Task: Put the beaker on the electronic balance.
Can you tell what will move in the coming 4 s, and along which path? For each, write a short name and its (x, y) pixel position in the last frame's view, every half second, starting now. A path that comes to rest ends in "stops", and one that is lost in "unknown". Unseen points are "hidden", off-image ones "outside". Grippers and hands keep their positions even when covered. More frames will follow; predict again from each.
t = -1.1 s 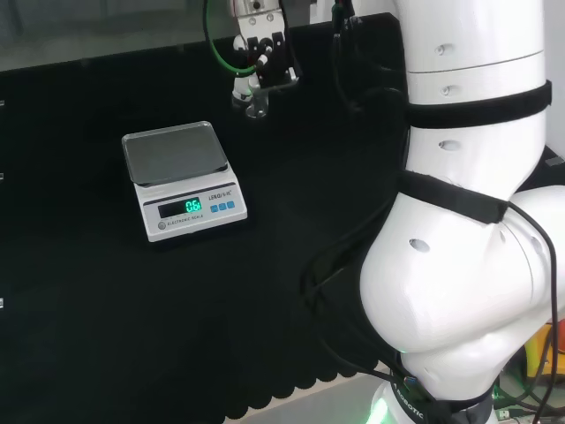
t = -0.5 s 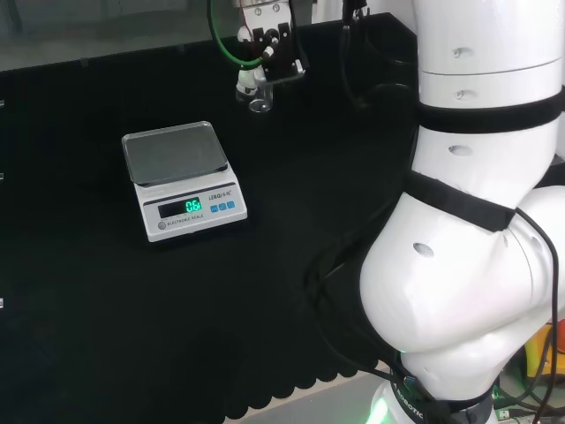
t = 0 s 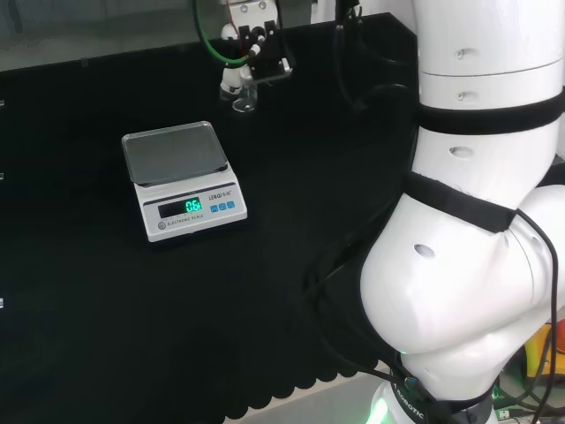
clear glass beaker: (245, 90) (217, 100) (196, 116) (180, 130) (178, 138) (181, 143) stops
robot's hand: (230, 87) (202, 97) (183, 113) (164, 127) (159, 138) (167, 142) (167, 145) (152, 130) (129, 117)

